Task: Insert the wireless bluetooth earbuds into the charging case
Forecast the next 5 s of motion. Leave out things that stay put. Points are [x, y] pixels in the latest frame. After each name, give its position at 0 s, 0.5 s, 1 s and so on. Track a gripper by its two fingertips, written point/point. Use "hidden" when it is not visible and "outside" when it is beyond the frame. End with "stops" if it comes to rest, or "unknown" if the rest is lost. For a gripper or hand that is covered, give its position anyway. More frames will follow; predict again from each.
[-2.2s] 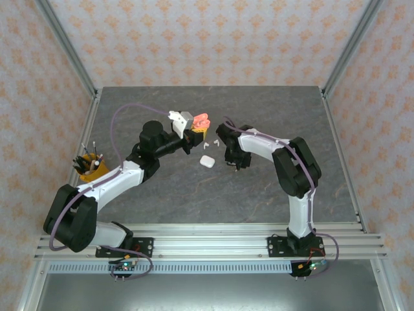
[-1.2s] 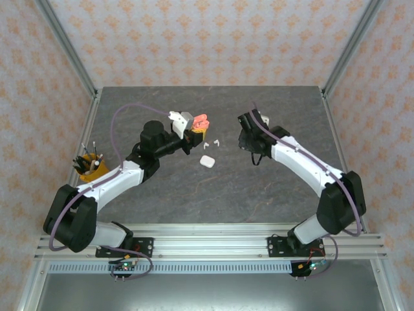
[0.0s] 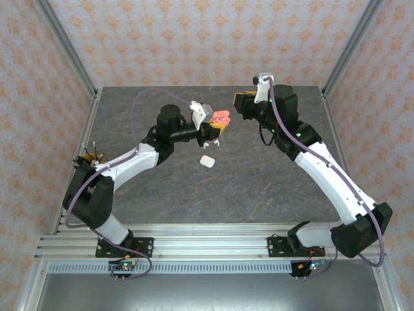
pink charging case: [221, 119] [223, 115] [225, 112] [225, 111] stops
robot's left gripper: [223, 122]/[225, 126] [228, 118]/[230, 122] [229, 116]/[230, 120] stops
robot's right gripper: [237, 95]/[243, 94] [231, 100]/[237, 98] [231, 103]/[237, 100] [232, 104]/[237, 102] [232, 103]/[238, 101] [231, 103]/[237, 102] [230, 105]/[236, 103] [229, 107]/[235, 105] [227, 108]/[236, 104] [228, 103]/[239, 100] [231, 99]/[242, 96]

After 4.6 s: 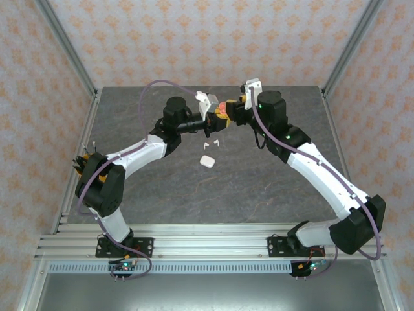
pink charging case: [227, 108] [227, 109] [228, 111] [229, 115] [227, 116] [221, 116] [210, 121] [208, 123] [206, 125] stops
robot's left gripper: [230, 113]/[232, 117] [230, 113]/[232, 117] [231, 115]/[232, 119] [230, 118]/[232, 122] [232, 120]/[234, 124] [221, 120]/[223, 121] [210, 127]/[213, 126] [202, 129]/[210, 126] [187, 125]/[203, 119] [161, 105]/[183, 102] [133, 111]/[158, 105]
robot's right gripper: [229, 102]/[240, 98] [236, 94]/[247, 93] [238, 82]/[247, 84] [229, 101]/[235, 103] [239, 110]/[246, 112] [252, 124]/[258, 127] [252, 132]/[258, 136] [253, 133]/[259, 137] [254, 134]/[264, 139] [239, 145]/[254, 150] [215, 153]/[234, 158]

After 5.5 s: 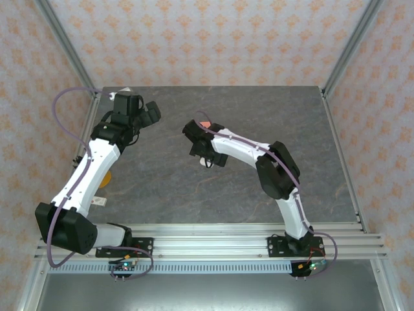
white charging case: [207, 161] [207, 161] [207, 161] [206, 162] [217, 169] [228, 170] hidden hidden hidden hidden hidden
robot's left gripper: [128, 119]/[152, 109] [131, 124]/[154, 114] [134, 129]/[156, 120] [136, 133]/[158, 122] [147, 138]/[170, 129] [164, 146]/[187, 139] [168, 147]/[191, 141] [168, 147]/[191, 141] [167, 148]/[190, 141] [167, 149]/[190, 142] [167, 151]/[190, 145]
robot's right gripper: [200, 153]/[220, 160] [202, 155]/[220, 161] [202, 156]/[218, 163] [203, 157]/[214, 162] [213, 165]/[225, 167] [224, 166]/[237, 167] [223, 168]/[240, 171] stops

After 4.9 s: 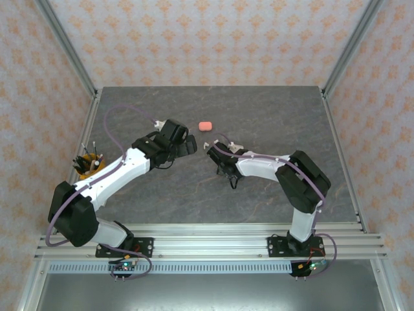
white charging case: hidden hidden hidden [224, 145] [225, 144] [225, 144] hidden hidden hidden hidden [213, 135]
robot's left gripper: [167, 150]/[190, 144] [167, 158]/[190, 152] [181, 165]/[200, 159] [200, 159]/[216, 154] [209, 155]/[219, 150] [218, 149]/[225, 145] [222, 149]/[230, 144] [225, 146]/[231, 143] [227, 144]/[229, 143] [224, 143]/[226, 142] [212, 133]/[214, 133]
robot's right gripper: [225, 169]/[238, 171] [227, 167]/[239, 170] [228, 153]/[239, 158] [225, 140]/[235, 148] [225, 139]/[234, 148] [226, 139]/[235, 147] [225, 139]/[234, 147] [225, 139]/[233, 147] [225, 137]/[233, 146] [238, 122]/[248, 136] [233, 132]/[243, 140]

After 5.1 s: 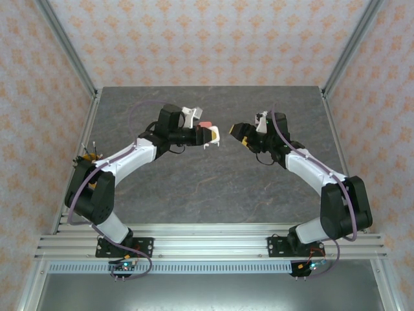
white charging case: [213, 135] [214, 136] [214, 138] [216, 134] [218, 130] [220, 127] [223, 127] [225, 128] [226, 128] [226, 127] [228, 125]
robot's left gripper: [213, 136]/[215, 136] [213, 141]/[215, 140] [213, 140]/[215, 140] [214, 136]/[216, 136] [218, 131]/[219, 131] [220, 128]/[222, 128] [222, 128]/[223, 128] [225, 130]/[227, 130] [226, 130]/[227, 129] stops
robot's right gripper: [231, 132]/[240, 139] [221, 136]/[229, 141] [219, 138]/[227, 143] [232, 140]/[240, 145] [231, 132]/[244, 140] [231, 132]/[238, 137] [229, 132]/[234, 136] [229, 131]/[233, 133] [230, 131]/[232, 132] stops

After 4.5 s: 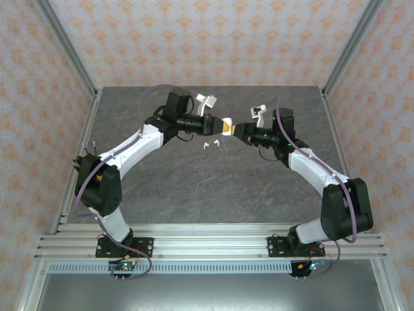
white charging case: [226, 127] [228, 125] [231, 122] [235, 120] [239, 118] [232, 121] [224, 127] [221, 129] [221, 133] stops
robot's left gripper: [227, 129]/[228, 128] [227, 127]/[229, 126] [217, 125]/[229, 124] [190, 105]/[212, 108] [175, 106]/[199, 112] [189, 106]/[209, 117] [203, 120]/[216, 130] [209, 134]/[217, 141] [212, 137]/[217, 142] [215, 140]/[219, 144] [216, 141]/[219, 144]
robot's right gripper: [230, 131]/[231, 132] [231, 129]/[231, 129] [236, 128]/[236, 128] [241, 124]/[241, 124] [246, 121]/[246, 121] [238, 123]/[238, 123] [232, 127]/[232, 127] [229, 128]/[229, 128] [228, 133]/[228, 133] stops

